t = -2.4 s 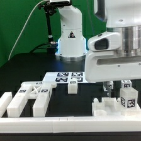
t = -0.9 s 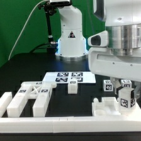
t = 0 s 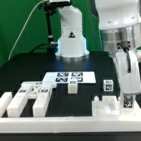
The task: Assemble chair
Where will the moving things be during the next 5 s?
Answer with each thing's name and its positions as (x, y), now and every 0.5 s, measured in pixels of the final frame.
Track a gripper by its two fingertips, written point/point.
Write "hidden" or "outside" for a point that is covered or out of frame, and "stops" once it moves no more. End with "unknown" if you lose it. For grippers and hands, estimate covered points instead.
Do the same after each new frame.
gripper: (127, 93)/(129, 98) (124, 86)/(130, 97) (117, 73)/(125, 81) (110, 74)/(120, 80) (91, 75)/(108, 79) (86, 81)/(107, 82) (71, 82)/(93, 82) (71, 82)/(92, 82) (63, 77)/(83, 75) (65, 78)/(85, 76) (65, 83)/(84, 82)

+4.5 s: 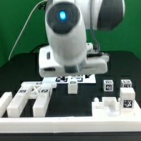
white chair leg: (73, 86) (73, 86) (73, 86) (73, 86) (74, 83) (81, 69) (84, 68) (83, 70) (98, 81) (98, 86) (98, 94)
gripper: (65, 78)/(85, 76) (65, 83)/(84, 82) (64, 86)/(82, 86) (69, 86)/(77, 86) (70, 83)/(79, 83) (75, 70)/(85, 70) (82, 64)/(93, 63) (77, 66)/(89, 64) (94, 76)/(106, 75) (89, 79)/(101, 78) (92, 87)/(103, 86)

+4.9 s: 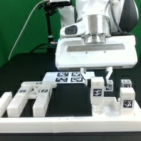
white chair leg: (97, 94) (100, 97) (99, 100) (98, 100) (98, 100) (99, 100) (99, 99) (98, 98) (99, 99) (100, 100) (100, 100)
gripper: (91, 86)/(103, 86) (95, 89)/(107, 89) (93, 94)/(105, 94) (89, 94)/(108, 94) (86, 94)/(112, 94) (87, 90)/(114, 88) (85, 96)/(111, 93) (92, 95)/(104, 95) (92, 94)/(102, 97) (93, 94)/(98, 98) (90, 92)/(114, 95)

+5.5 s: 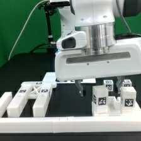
gripper: (87, 95)/(114, 93) (92, 95)/(107, 94) (94, 94)/(105, 96) (100, 92)/(103, 96) (91, 92)/(108, 98) (86, 96)/(110, 98) (93, 96)/(102, 98) (98, 95)/(97, 100) (99, 95)/(96, 102) (96, 95)/(111, 102) (88, 98)/(115, 100)

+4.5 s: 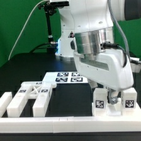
gripper: (96, 95)/(111, 102) (88, 98)/(115, 100) (94, 99)/(106, 100) (98, 96)/(103, 100) (100, 95)/(100, 100) (101, 92)/(101, 102) (100, 80)/(102, 88) (97, 78)/(104, 85) (91, 72)/(108, 75) (87, 75)/(112, 75) (79, 82)/(105, 81)

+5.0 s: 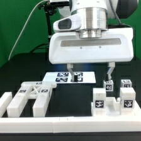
white chair leg: (128, 101) (128, 101) (128, 101) (127, 101) (127, 101) (128, 101) (128, 100) (110, 95) (99, 85) (94, 82) (94, 90)
white chair leg: (99, 102) (99, 102) (99, 102) (99, 102) (99, 102) (100, 101) (100, 101) (83, 96) (72, 86) (68, 83) (70, 91)
white chair seat: (113, 110) (113, 110) (113, 110) (113, 110) (113, 110) (113, 109) (113, 109) (95, 103) (84, 88) (80, 78) (80, 78)
gripper: (79, 82)/(105, 81) (66, 84)/(91, 84) (68, 100)/(92, 100) (78, 105)/(103, 105) (82, 108)/(105, 107) (92, 108)/(94, 108) (92, 108)/(93, 108) (75, 101)/(77, 101) (60, 74)/(61, 74) (62, 73)/(63, 73) (64, 77)/(65, 77)

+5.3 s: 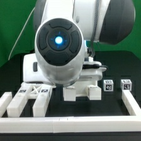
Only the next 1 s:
white chair leg: (94, 92) (93, 95) (91, 98)
white chair leg: (69, 93) (69, 96) (68, 98)
white chair seat: (80, 79) (79, 82) (79, 85)
gripper: (63, 80)/(64, 80) (63, 84)/(64, 84) (63, 85)/(64, 85)

